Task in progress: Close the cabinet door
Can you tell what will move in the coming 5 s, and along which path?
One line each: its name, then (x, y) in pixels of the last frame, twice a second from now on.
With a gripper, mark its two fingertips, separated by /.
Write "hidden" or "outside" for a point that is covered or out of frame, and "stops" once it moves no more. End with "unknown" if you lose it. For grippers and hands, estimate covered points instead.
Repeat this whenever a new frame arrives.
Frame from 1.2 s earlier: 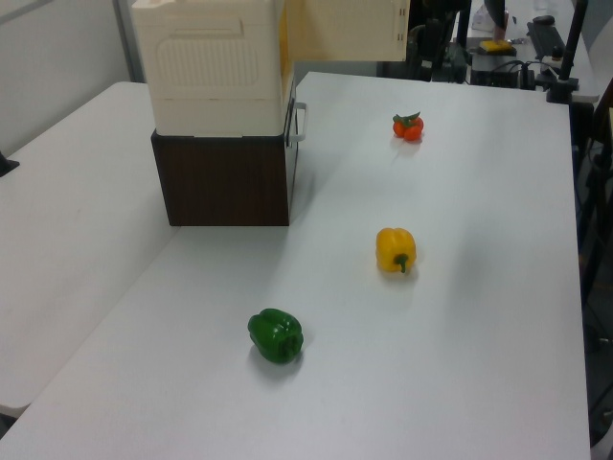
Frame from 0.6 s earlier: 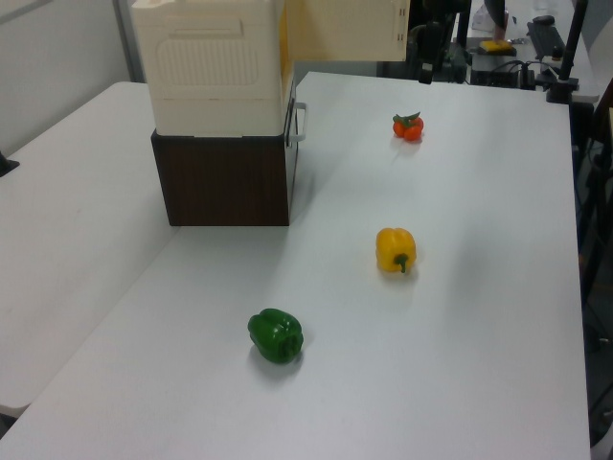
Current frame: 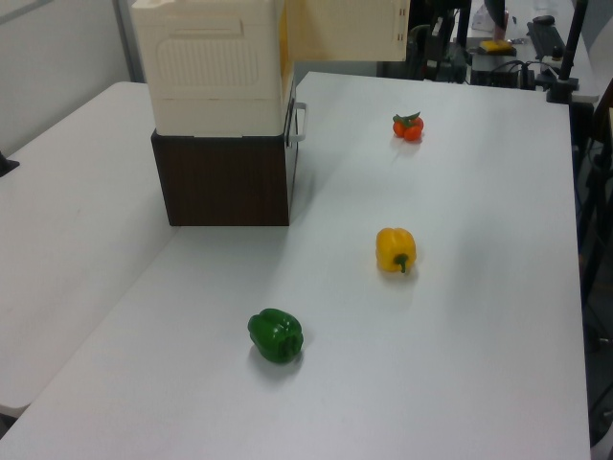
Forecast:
cream cabinet door: (349, 22) (349, 22) (349, 22) (349, 22) (349, 23) (343, 29) (334, 37) (323, 40) (309, 44) (297, 46) (292, 46)
gripper: (431, 79)/(431, 79) (452, 31)/(451, 31) outside outside outside (385, 16)/(385, 16) (359, 32)/(359, 32) (342, 43)/(341, 43) (320, 52)/(320, 51) (305, 48)/(305, 48) (296, 52)/(295, 52)

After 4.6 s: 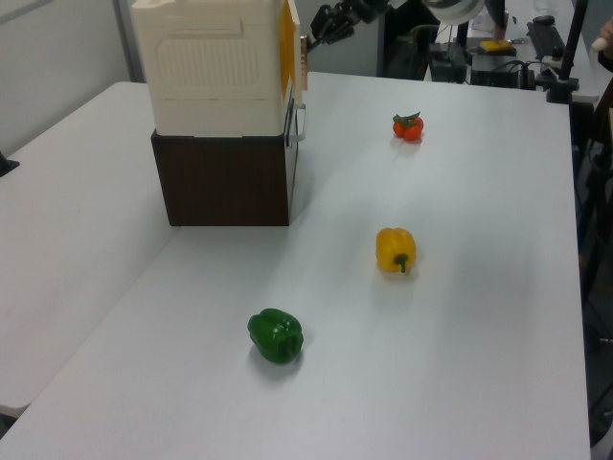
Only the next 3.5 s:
gripper: (301, 51)/(300, 50) (293, 52)/(292, 51) (286, 45)/(286, 45) (282, 44)/(282, 44) (305, 57)/(305, 57) (388, 69)/(378, 68) (449, 52)/(430, 56) (465, 53)/(447, 66)

